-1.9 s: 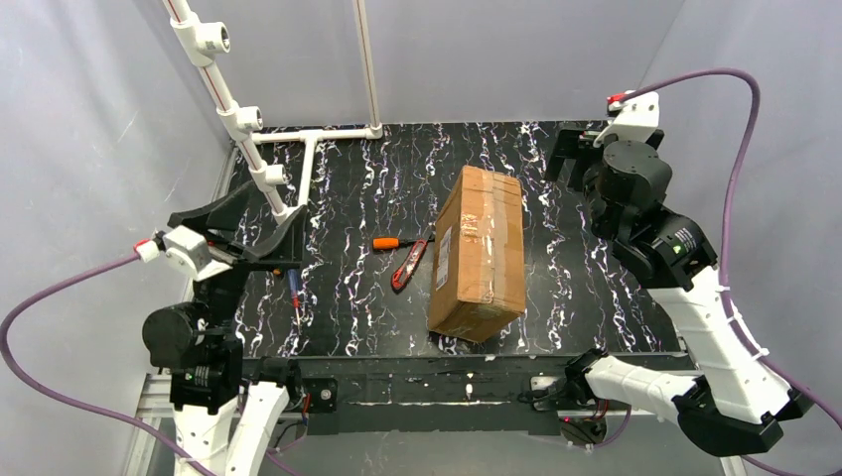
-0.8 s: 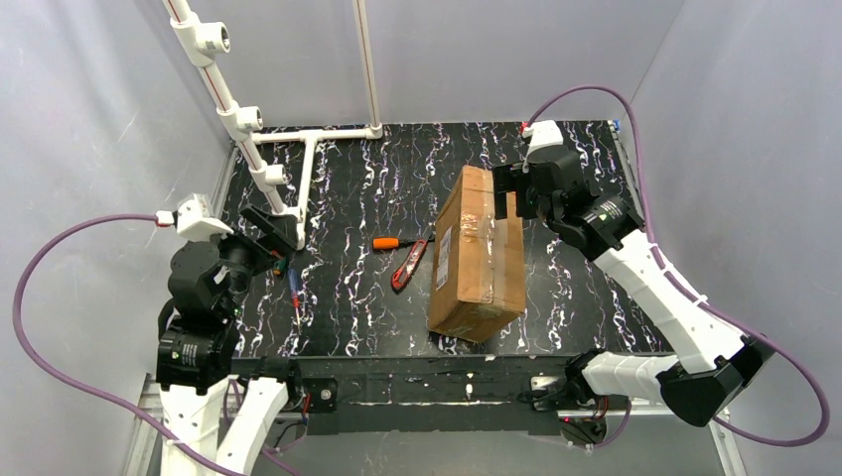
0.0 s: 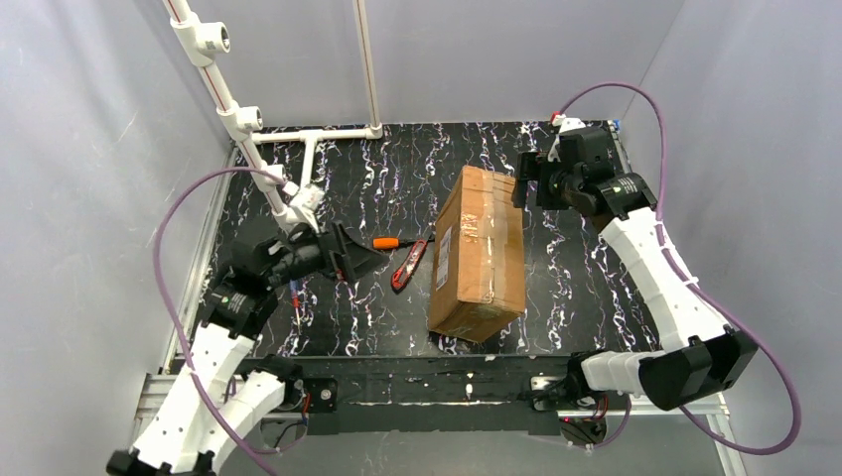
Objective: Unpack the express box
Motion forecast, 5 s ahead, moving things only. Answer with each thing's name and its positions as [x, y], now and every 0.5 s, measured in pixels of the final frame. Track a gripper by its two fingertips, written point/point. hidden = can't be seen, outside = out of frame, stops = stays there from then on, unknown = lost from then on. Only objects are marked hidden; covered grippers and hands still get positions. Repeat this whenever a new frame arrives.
taped cardboard box: [478, 254] [478, 254] [489, 250] [493, 233] [497, 220] [502, 220] stops
left gripper: [387, 259]/[354, 281] [465, 238]/[436, 246] [483, 224]/[455, 233] [490, 200]/[461, 210] [489, 182]/[461, 190] [475, 195]/[449, 197] [448, 239]/[423, 237] [424, 277]/[401, 273] [427, 263]/[407, 257] [422, 256]/[407, 252] [421, 236]/[408, 233]
right gripper: [516, 206]/[541, 208] [510, 212]/[538, 221] [502, 200]/[533, 217] [499, 184]/[530, 202] [501, 173]/[533, 188] [511, 173]/[543, 184] [520, 177]/[550, 188] [530, 181]/[557, 192] [527, 180]/[557, 193] [514, 183]/[548, 199] [472, 197]/[504, 217]

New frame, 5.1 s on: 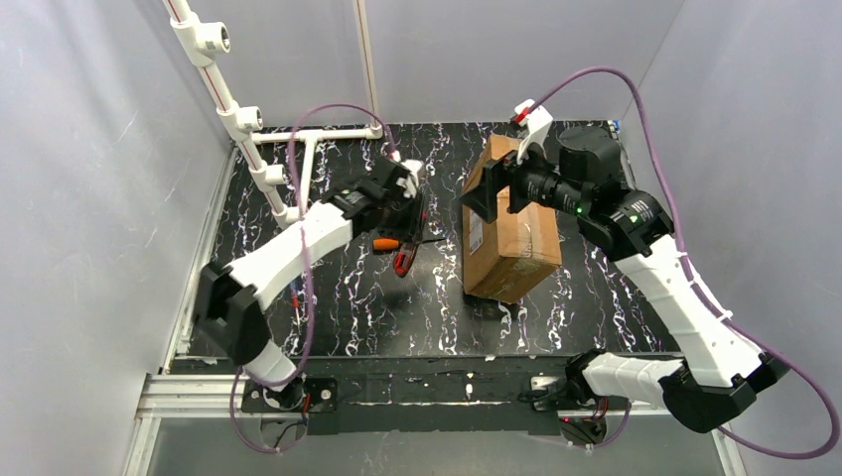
red utility knife: [410, 246] [404, 206] [414, 193] [414, 184] [414, 181] [416, 180] [416, 178] [421, 178] [460, 142] hidden hidden
left gripper: [421, 231]/[408, 229] [413, 195]/[399, 207] [420, 184]/[408, 199] [414, 173]/[404, 195] [413, 171]/[403, 193] [412, 168]/[403, 193] [410, 166]/[403, 192] [409, 163]/[413, 196] [424, 177]/[419, 214] [469, 198]/[446, 220] [501, 201]/[470, 206]
right gripper: [462, 200]/[493, 221] [421, 230]/[453, 248] [418, 217]/[440, 245] [408, 196]/[425, 229] [404, 191]/[422, 223] [405, 187]/[420, 218] [405, 183]/[418, 214] [410, 179]/[425, 203] [457, 146]/[464, 159] [558, 150]/[562, 163] [580, 181]/[585, 194]

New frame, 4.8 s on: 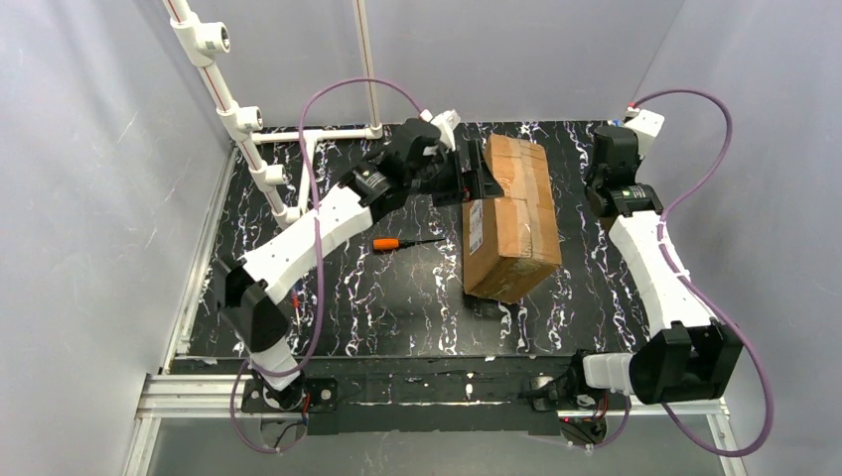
taped cardboard box: [509, 220] [502, 225] [486, 234] [461, 244] [454, 246] [452, 246] stops
orange-handled screwdriver: [405, 242] [405, 242] [405, 242] hidden hidden [383, 247] stops
left gripper: [504, 195]/[472, 200] [494, 214]/[467, 218] [477, 235]/[452, 239] [455, 250]/[429, 255] [445, 238]/[417, 248] [438, 227]/[410, 239] [430, 232]/[403, 243] [425, 235]/[399, 246] stops
right gripper: [592, 171]/[597, 183] [556, 201]/[562, 215] [523, 216]/[530, 232] [497, 218]/[505, 234] [489, 218]/[497, 234] [483, 208]/[491, 223] [467, 177]/[474, 190] [450, 158]/[458, 171] [433, 158]/[442, 174] [420, 158]/[429, 177] [415, 159]/[425, 180]

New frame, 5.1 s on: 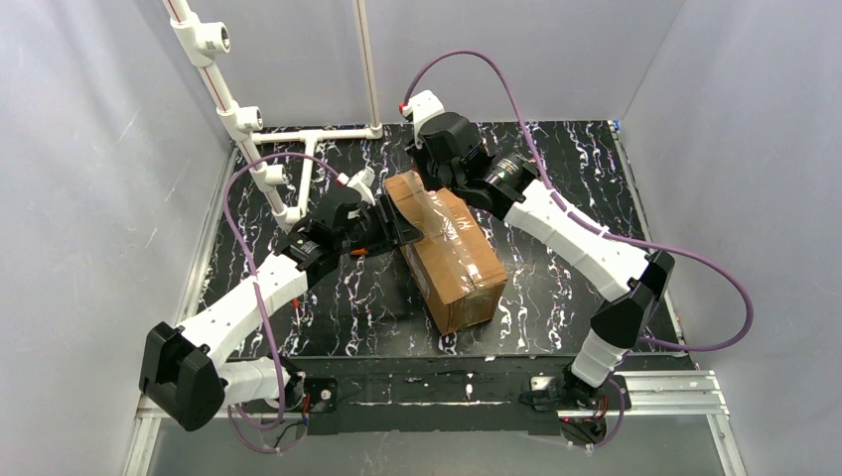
left gripper: [424, 235]/[399, 246] [424, 235]/[399, 246] [424, 235]/[399, 246] [425, 229]/[400, 241] [429, 219]/[404, 233] stops

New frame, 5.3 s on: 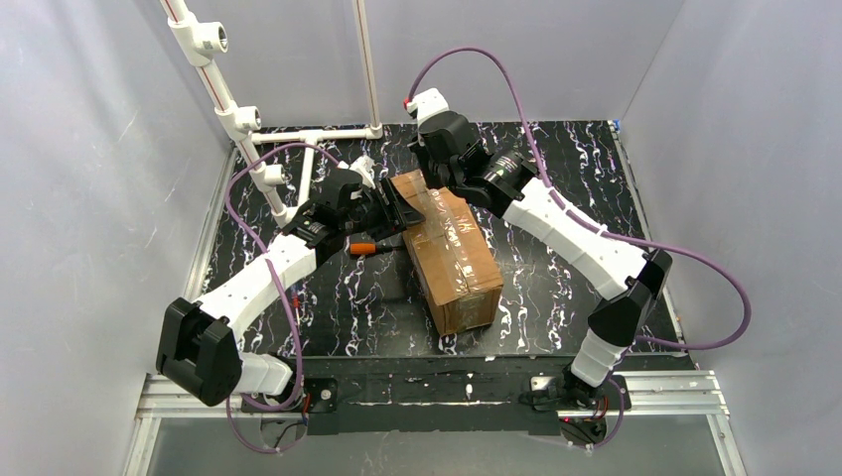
left gripper: [425, 218]/[401, 231] [425, 218]/[401, 231] [424, 218]/[400, 231] [424, 218]/[399, 231] [427, 212]/[402, 225] [430, 203]/[405, 217] [433, 205]/[407, 218] [436, 210]/[409, 222] [435, 231]/[412, 255] [442, 264]/[435, 313] [453, 280]/[453, 337]
right gripper: [417, 158]/[426, 179] [416, 160]/[426, 181] [420, 162]/[430, 183] [425, 164]/[434, 186] [432, 164]/[441, 186] [440, 164]/[448, 186] [446, 167]/[454, 188] stops

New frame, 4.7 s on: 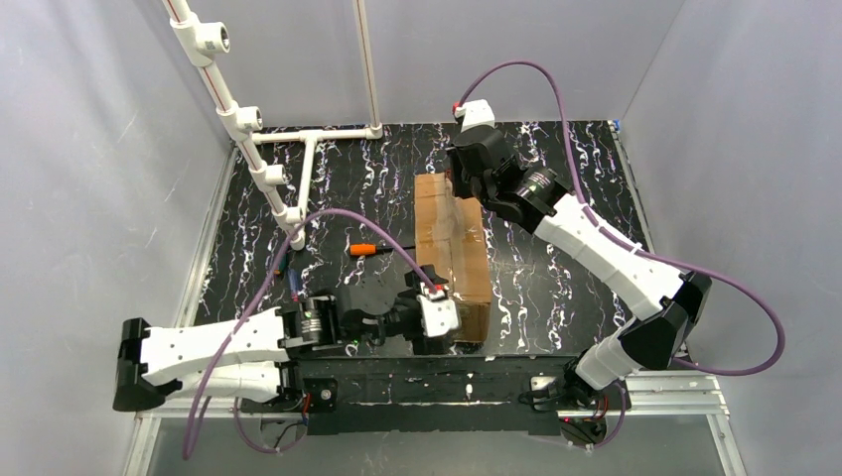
taped cardboard box: [451, 258] [458, 254] [465, 250] [463, 245] [461, 240] [456, 235] stops
red utility knife: hidden hidden hidden hidden [458, 197] [461, 198] [462, 193] [460, 180] [452, 187] [426, 255] [424, 279]
left gripper: [445, 279]/[445, 339] [459, 280]/[461, 334] [474, 281]/[476, 330] [453, 268]/[479, 312] [429, 254]/[482, 292] [422, 251]/[480, 285] [423, 244]/[461, 277] [430, 233]/[422, 264] [432, 231]/[392, 256] [416, 261]/[390, 267] [405, 285]/[387, 289]
right gripper: [450, 170]/[457, 191] [449, 171]/[456, 192] [450, 174]/[457, 195] [452, 184]/[460, 205] [454, 195]/[463, 214] [456, 197]/[466, 218] [457, 193]/[469, 213] [455, 184]/[470, 198] [449, 193]/[467, 200] [430, 262]/[450, 258] [425, 288]/[447, 281]

